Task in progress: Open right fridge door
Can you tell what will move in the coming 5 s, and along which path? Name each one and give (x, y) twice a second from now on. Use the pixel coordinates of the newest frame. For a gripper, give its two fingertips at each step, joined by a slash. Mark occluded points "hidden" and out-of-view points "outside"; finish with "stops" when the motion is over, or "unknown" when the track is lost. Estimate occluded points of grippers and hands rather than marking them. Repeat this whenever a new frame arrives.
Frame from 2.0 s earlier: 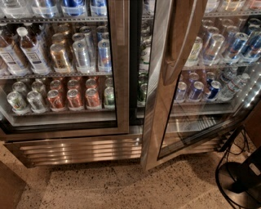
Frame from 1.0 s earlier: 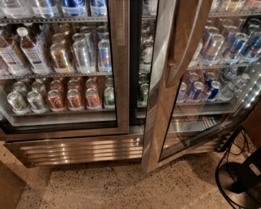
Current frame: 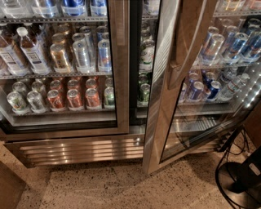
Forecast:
steel-framed glass fridge door: (201, 77) (202, 77) (203, 78) (204, 79) (204, 79) (205, 80) (206, 80) (207, 81) (207, 82) (208, 82) (210, 83)

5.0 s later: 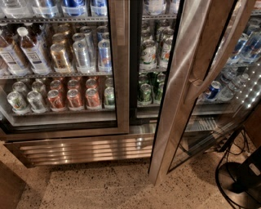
steel-framed glass fridge door: (210, 83) (211, 83) (212, 84) (241, 133) (252, 142) (252, 131) (253, 120) (254, 119) (253, 120) (253, 123) (252, 126)
robot gripper with yellow fingers: outside outside outside outside outside outside outside outside outside (244, 26)/(246, 127) (207, 28)/(225, 115)

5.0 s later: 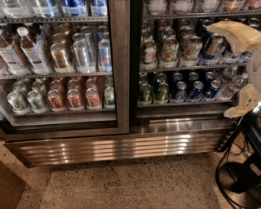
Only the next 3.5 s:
robot gripper with yellow fingers: (207, 28)/(225, 115) (186, 39)/(206, 115) (199, 54)/(212, 122) (228, 56)/(222, 118) (248, 49)/(225, 107) (259, 48)/(226, 103) (257, 51)/(217, 104) (247, 42)/(211, 93)

